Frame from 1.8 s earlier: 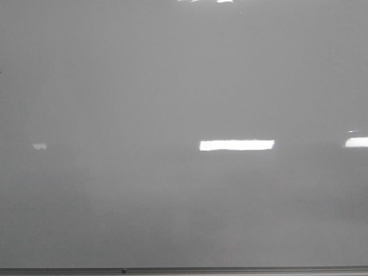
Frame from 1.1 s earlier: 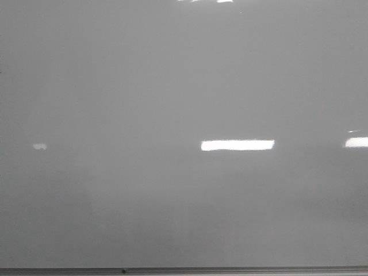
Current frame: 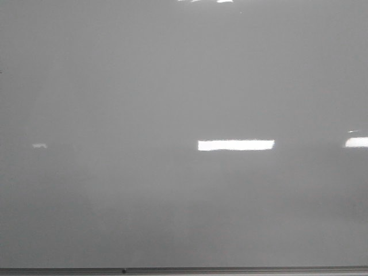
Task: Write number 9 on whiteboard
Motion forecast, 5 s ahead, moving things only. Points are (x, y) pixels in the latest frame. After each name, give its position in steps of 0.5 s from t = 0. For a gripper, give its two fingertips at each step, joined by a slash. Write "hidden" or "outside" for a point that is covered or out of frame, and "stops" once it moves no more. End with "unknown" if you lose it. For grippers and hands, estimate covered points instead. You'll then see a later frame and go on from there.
black whiteboard marker with red taped attachment: hidden hidden hidden hidden hidden hidden hidden hidden (6, 27) (45, 31) (48, 29)
robot's left gripper: outside outside outside outside outside outside outside outside (26, 101)/(32, 103) (85, 119)/(81, 123) (87, 117)/(83, 121)

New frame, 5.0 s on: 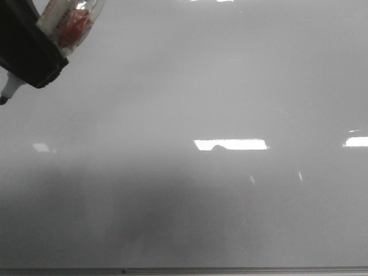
black whiteboard marker with red taped attachment: (48, 29) (104, 36) (160, 42) (182, 46) (183, 49) (183, 51) (179, 79) (171, 120) (94, 65) (83, 61) (24, 34)
robot's left gripper: (87, 117)/(83, 121) (92, 111)/(89, 115) (104, 88)/(100, 105) outside outside outside outside outside (99, 115)/(100, 148) (109, 130)/(109, 139) (64, 108)/(67, 112)
robot's right gripper: outside outside outside (192, 34)/(202, 36) (171, 43)/(181, 45) (178, 76)/(188, 78) (190, 59)/(200, 62) (181, 112)/(190, 113) (105, 46)/(109, 42) (81, 42)/(87, 37) outside

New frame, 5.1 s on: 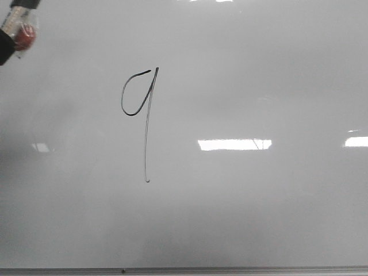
robot's left gripper: (32, 93)/(36, 95) (1, 146)/(8, 146) outside/(17, 155) outside outside outside outside outside stops

